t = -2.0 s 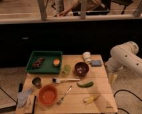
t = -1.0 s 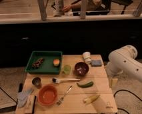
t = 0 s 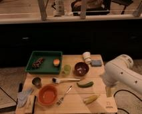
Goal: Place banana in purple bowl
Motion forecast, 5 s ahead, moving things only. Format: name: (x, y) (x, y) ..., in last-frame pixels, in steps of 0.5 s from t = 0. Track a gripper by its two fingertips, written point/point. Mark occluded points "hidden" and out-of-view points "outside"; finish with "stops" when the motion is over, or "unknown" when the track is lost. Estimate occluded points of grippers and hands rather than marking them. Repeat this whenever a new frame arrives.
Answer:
robot's right gripper: (109, 96)/(101, 78) (105, 100)/(97, 82) (102, 105)/(95, 87) (101, 108)/(94, 90) (100, 110)/(94, 92) (100, 111)/(94, 93) (100, 111)/(94, 93) (99, 111)/(94, 94) (97, 107)/(95, 99) (97, 101)/(96, 99) (97, 97)/(96, 95)

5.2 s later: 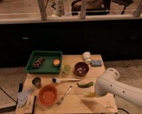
yellow banana: (91, 95) (91, 90) (90, 85) (89, 81) (89, 76) (89, 73) (89, 69) (89, 68) (88, 67) (88, 66) (87, 65)
robot's right gripper: (97, 95)/(96, 93) (97, 90)/(96, 88) (97, 85)/(96, 83) (96, 81)/(95, 79) (95, 77)/(95, 75) (96, 74)/(95, 72) (95, 71)/(95, 69) (95, 69)/(95, 67) (94, 67)/(94, 66) (93, 66)/(93, 65) (91, 66)/(91, 64)

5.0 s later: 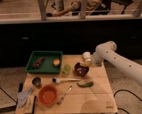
yellow banana: (87, 65) (86, 64) (85, 64) (84, 64) (83, 64) (82, 63) (82, 64) (82, 64) (81, 64) stops
robot's right gripper: (91, 66)/(91, 64) (91, 65)/(90, 64) (89, 65)/(89, 63) (88, 65)/(88, 63) (87, 65)/(87, 63) (87, 65)/(87, 63) (86, 65)/(86, 64) (86, 65)/(86, 64) stops

